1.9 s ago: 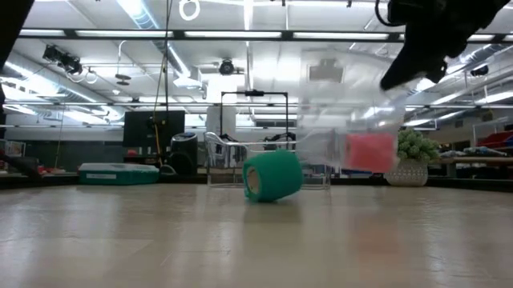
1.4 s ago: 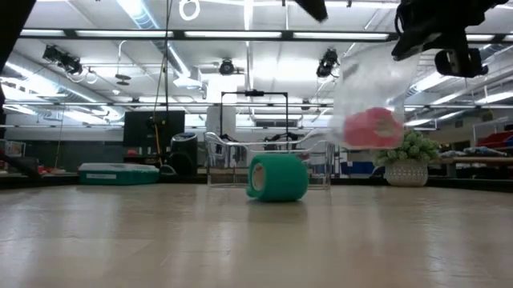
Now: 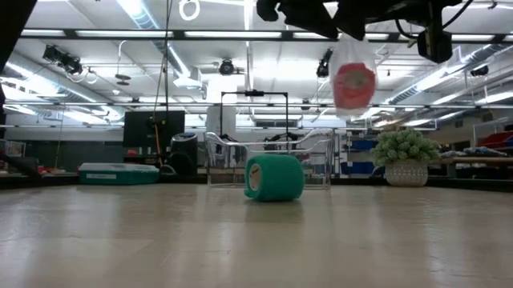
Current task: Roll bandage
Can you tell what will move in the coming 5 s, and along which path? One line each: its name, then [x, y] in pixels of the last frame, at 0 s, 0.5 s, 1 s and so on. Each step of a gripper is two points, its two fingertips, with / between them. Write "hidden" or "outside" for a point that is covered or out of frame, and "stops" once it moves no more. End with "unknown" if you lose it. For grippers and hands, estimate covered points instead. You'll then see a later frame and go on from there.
pink bandage roll: [354, 86] [357, 66] [360, 46] [354, 64] [355, 87] [388, 99] [380, 113] [373, 111] [362, 99] [348, 98] [346, 102]
clear zip bag: [354, 76] [358, 61] [362, 47] [358, 54] [360, 64] [386, 65] [390, 69] [388, 66] [382, 58] [377, 57] [377, 59]
robot's left gripper: [337, 34]/[363, 35] [351, 29]/[351, 30] outside [355, 14]/[355, 13] [361, 11]/[361, 11] [316, 18]/[317, 11] outside [333, 0]/outside [330, 5]/[333, 1] [330, 9]/[330, 9] [333, 6]/[333, 6]
robot's right gripper: [360, 18]/[360, 19] outside/[372, 8] outside outside [390, 26]/[380, 23] [409, 22]/[409, 22] [411, 30]/[411, 30] [406, 22]/[406, 22] [402, 2]/[402, 3] outside outside

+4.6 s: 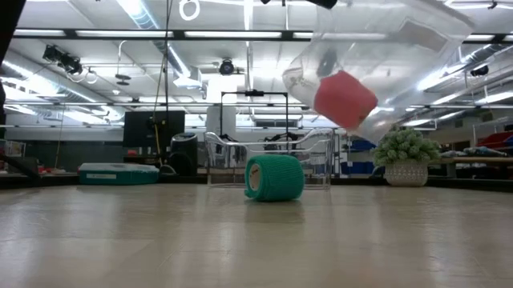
pink bandage roll: [345, 99] [346, 102] [313, 106] [316, 102] [317, 99] [322, 98] [327, 98] [339, 100] [353, 111] [381, 146] [416, 148]
clear zip bag: [377, 58] [377, 59] [341, 66] [337, 67] [334, 67] [351, 59] [362, 55] [365, 57] [387, 65] [406, 87] [416, 94]
robot's left gripper: [333, 7]/[333, 7] [333, 5]/[333, 5] [330, 6]/[330, 6] [329, 3]/[329, 3] [328, 1]/[328, 1] outside outside outside outside [363, 30]/[365, 28] outside
robot's right gripper: outside outside outside [355, 8]/[355, 8] [381, 70]/[381, 70] [403, 13]/[398, 19] outside outside [408, 0]/[375, 0] [428, 42]/[428, 42] [450, 21]/[450, 21]

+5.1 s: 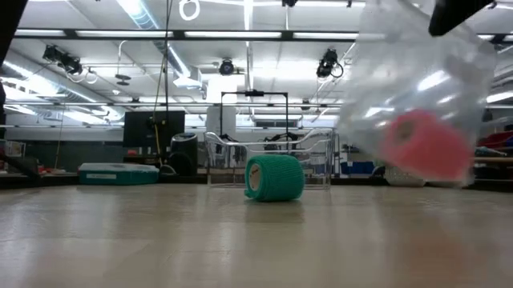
pink bandage roll: [426, 146] [398, 160] [382, 165] [379, 156] [373, 168] [367, 173] [363, 171] [356, 170] [340, 173] [325, 177] [323, 177]
clear zip bag: [418, 94] [389, 103] [368, 105] [364, 103] [356, 115] [350, 120] [347, 121] [340, 124] [324, 135] [308, 144] [306, 142]
robot's left gripper: outside [364, 32]/[372, 24] [352, 53]/[365, 39] [357, 48]/[360, 43] [325, 78]/[326, 78] [324, 65]/[324, 65] [319, 67]/[319, 67] [323, 75]/[323, 75] [319, 83]/[319, 83] [302, 101]/[302, 101] [301, 102]/[301, 102]
robot's right gripper: [438, 32]/[438, 32] [390, 71]/[390, 71] [374, 57]/[374, 57] [361, 49]/[361, 49] [366, 52]/[366, 52] [352, 59]/[345, 59] [350, 46]/[345, 45] [358, 43]/[357, 46] [311, 112]/[315, 117] [269, 149]/[289, 147] [291, 162]/[302, 151]

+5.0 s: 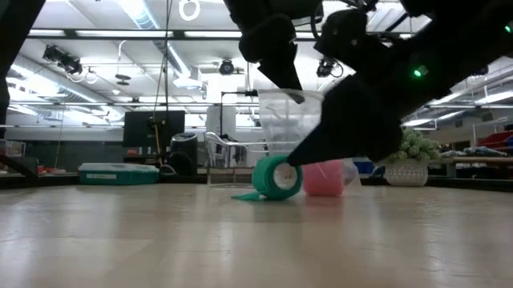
green bandage roll: [277, 178] [282, 177] [285, 177] [285, 176] [302, 125] [319, 75] [345, 90] [374, 122] [403, 154] hidden hidden
pink bandage roll: [323, 177] [323, 177] [322, 177] [322, 177] [326, 176] [330, 175] [332, 175] [332, 174] [333, 174] [349, 179] [357, 178]
clear zip bag: [306, 142] [308, 142] [306, 142] [306, 142] [312, 140] [318, 138] [323, 135] [327, 132] [332, 129] stops
robot's left gripper: [301, 102]/[301, 102] [303, 100]/[303, 101] [303, 101]/[303, 101] [303, 101]/[303, 101] [303, 101]/[303, 101] [313, 93]/[313, 93] [319, 86]/[320, 86] [338, 66]/[339, 66] [326, 75]/[326, 75] [313, 85]/[313, 85] [311, 86]/[311, 86]
robot's right gripper: [290, 161]/[301, 150] [282, 169]/[292, 159] [289, 178]/[294, 165] [292, 170]/[294, 166] [346, 105]/[346, 105] [334, 60]/[334, 60] [341, 85]/[341, 85] [346, 89]/[346, 89] [343, 85]/[343, 85] [392, 60]/[392, 61] outside

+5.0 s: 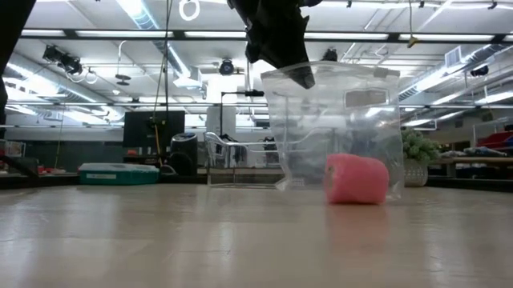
robot's left gripper: [311, 86]/[311, 86] [311, 85]/[311, 85] [310, 86]/[310, 86] [307, 87]/[307, 87] [306, 88]/[306, 88] [306, 88]/[307, 87] [306, 88]/[307, 88] [302, 90]/[302, 90] [302, 91]/[302, 91] [302, 91]/[302, 91] [305, 89]/[306, 89]

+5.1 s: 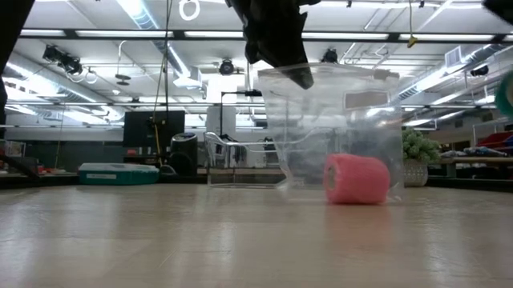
green bandage roll: [511, 96] [430, 4] [378, 2] [383, 42] [375, 78] [366, 80] [391, 57] hidden hidden [391, 15] [378, 50]
pink bandage roll: [357, 178] [377, 172] [402, 157] [402, 178] [367, 168] [355, 173] [386, 154] [404, 82] [447, 116] [426, 164] [392, 178]
clear zip bag: [333, 131] [357, 120] [380, 107] [379, 134] [357, 128] [345, 134] [372, 118] [390, 43] [426, 72] [410, 115] [381, 134]
robot's left gripper: [309, 87]/[309, 87] [340, 61]/[340, 61] [352, 53]/[353, 52] [358, 76]/[359, 76] [366, 65]/[366, 65] [359, 70]/[360, 69] [379, 44]/[379, 44] outside [389, 1]/[390, 0] [373, 57]/[374, 57] [371, 68]/[371, 68]
robot's right gripper: outside outside outside [369, 50]/[372, 53] [365, 87]/[366, 89] [350, 88]/[357, 94] [374, 61]/[378, 70] outside outside [376, 30]/[375, 25] [377, 83]/[373, 73]

